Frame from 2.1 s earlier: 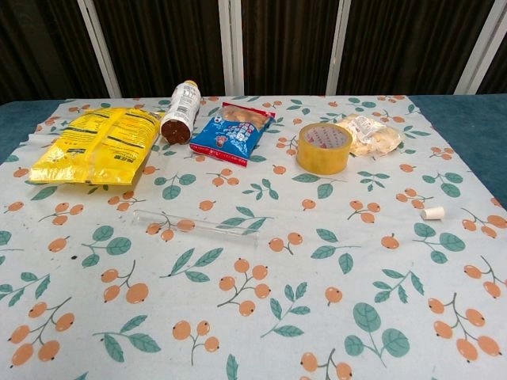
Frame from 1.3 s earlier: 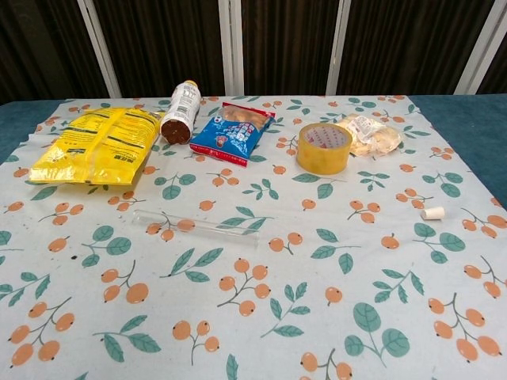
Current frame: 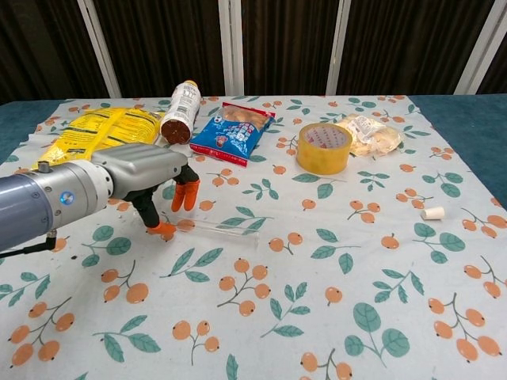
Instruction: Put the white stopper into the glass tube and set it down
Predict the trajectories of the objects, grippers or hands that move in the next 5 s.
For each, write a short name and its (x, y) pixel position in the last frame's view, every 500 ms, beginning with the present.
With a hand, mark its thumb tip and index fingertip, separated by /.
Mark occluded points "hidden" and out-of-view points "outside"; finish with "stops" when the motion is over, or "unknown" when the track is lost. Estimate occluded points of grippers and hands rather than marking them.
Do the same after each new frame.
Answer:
clear glass test tube: (196, 227) (196, 227) (198, 229) (215, 180) (162, 112) (117, 71) (107, 68) (105, 72) stops
left robot hand: (174, 229)/(189, 209) (181, 233)/(189, 222) (186, 236)/(193, 222) (202, 192)/(206, 174) (154, 128)/(153, 108) (108, 92)/(106, 70) (98, 88)/(97, 66) (96, 92)/(96, 70) stops
right robot hand: outside outside outside outside outside (451, 194)/(431, 169) (436, 210)/(420, 190) (434, 214)/(420, 196) (433, 211)/(420, 195) (436, 211)/(424, 193) (448, 211)/(436, 192)

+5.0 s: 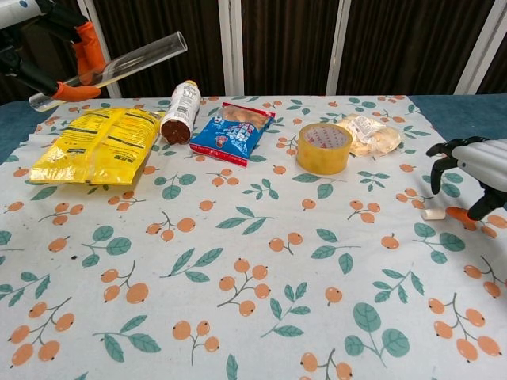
clear glass test tube: (109, 72) (107, 72) (108, 74) (111, 77) (121, 85) (156, 101) (184, 99) (196, 85) (200, 80) (206, 79) (211, 76)
white stopper: (433, 214) (433, 214) (434, 214) (436, 216) (433, 189) (428, 106) (412, 54) (398, 45) (391, 48) (358, 26) (334, 18)
left robot hand: (99, 92)/(98, 70) (99, 92)/(97, 70) (99, 94)/(98, 72) (102, 96)/(101, 74) (112, 104)/(111, 82) (147, 118)/(146, 98) (176, 117)/(174, 97) (188, 104)/(184, 85) (192, 101)/(187, 82) (197, 100)/(193, 82) (203, 95)/(197, 78)
right robot hand: (448, 211)/(436, 192) (445, 216)/(435, 200) (443, 221)/(435, 205) (443, 224)/(437, 209) (439, 197)/(433, 182) (435, 115)/(430, 97) (419, 63)/(414, 44) (405, 54)/(400, 35) (398, 58)/(392, 38) (365, 36)/(359, 16) (341, 26)/(334, 8)

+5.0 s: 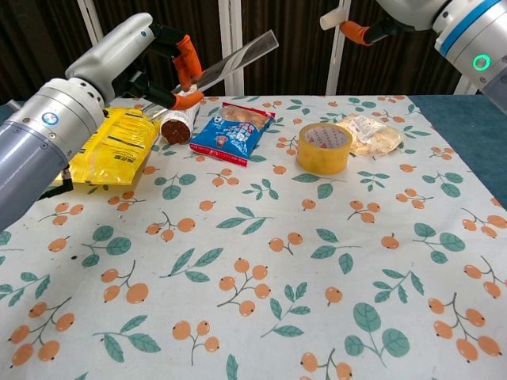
clear glass test tube: (211, 76) (214, 80) (211, 79) (208, 83) (211, 86) (219, 87) (223, 89) (225, 90) (227, 90) (230, 90) (231, 90)
white stopper: (334, 18) (326, 13) (321, 19) (308, 26) (303, 25) (299, 31) (298, 33) (298, 37) (296, 40) stops
left robot hand: (203, 95)/(197, 78) (206, 99)/(201, 83) (206, 97)/(199, 81) (203, 100)/(196, 84) (206, 103)/(199, 88) (214, 104)/(208, 89) (219, 106)/(212, 91) (221, 107)/(214, 92) (223, 107)/(216, 93) (227, 107)/(219, 93) (229, 107)/(221, 93)
right robot hand: (341, 26)/(334, 8) (334, 21)/(327, 3) (329, 28)/(322, 9) (317, 34)/(309, 15) (311, 33)/(304, 14) (307, 39)/(300, 20) (307, 41)/(299, 22) (307, 45)/(299, 26) (305, 48)/(296, 29) stops

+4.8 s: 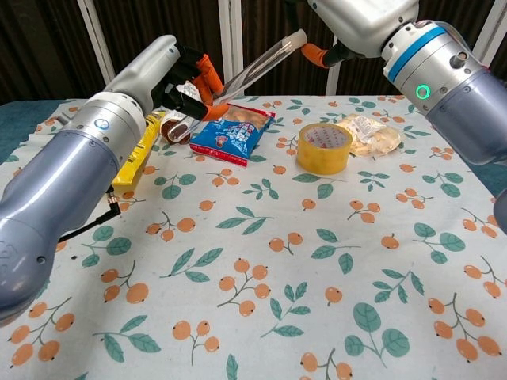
clear glass test tube: (231, 90) (231, 91) (230, 91) (233, 92) (235, 90) (237, 90) (237, 90) (234, 94) (238, 109) (241, 142) (237, 172)
white stopper: (295, 41) (293, 44) (293, 46) (294, 45) (297, 43) (297, 74) (297, 91) (296, 96) (299, 112) (303, 143) (299, 174)
left robot hand: (228, 107)/(220, 93) (228, 106)/(220, 93) (228, 106)/(220, 92) (231, 108)/(224, 94) (234, 105)/(227, 91) (233, 101)/(227, 86) (231, 98)/(224, 82) (228, 103)/(222, 87) (229, 119)/(225, 102) (235, 152)/(231, 134) (232, 183)/(229, 166)
right robot hand: (303, 48)/(294, 30) (302, 51)/(292, 33) (301, 53)/(292, 35) (303, 53)/(292, 33) (303, 55)/(289, 25) (309, 55)/(290, 16) (317, 54)/(295, 8) (330, 51)/(306, 3) (347, 47)/(324, 0) (360, 39)/(340, 0) (367, 39)/(346, 0)

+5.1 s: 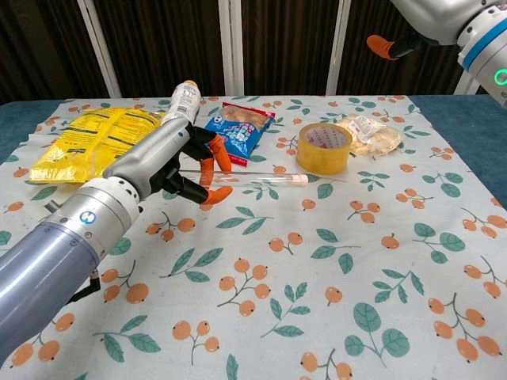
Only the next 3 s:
clear glass test tube: (236, 178) (234, 201) (230, 213) (224, 218) (209, 218) (195, 230) (195, 230)
white stopper: (298, 180) (294, 204) (292, 215) (286, 222) (272, 224) (262, 215) (262, 215)
left robot hand: (231, 189)/(228, 172) (227, 211)/(225, 194) (224, 223)/(222, 206) (215, 227)/(215, 210) (200, 227)/(199, 210) (179, 225)/(184, 193) (158, 196)/(168, 142)
right robot hand: (368, 40)/(347, 0) (368, 40)/(349, 0) (372, 40)/(352, 0) (373, 40)/(353, 0) (372, 43)/(351, 0) (372, 46)/(352, 0) (386, 54)/(368, 0)

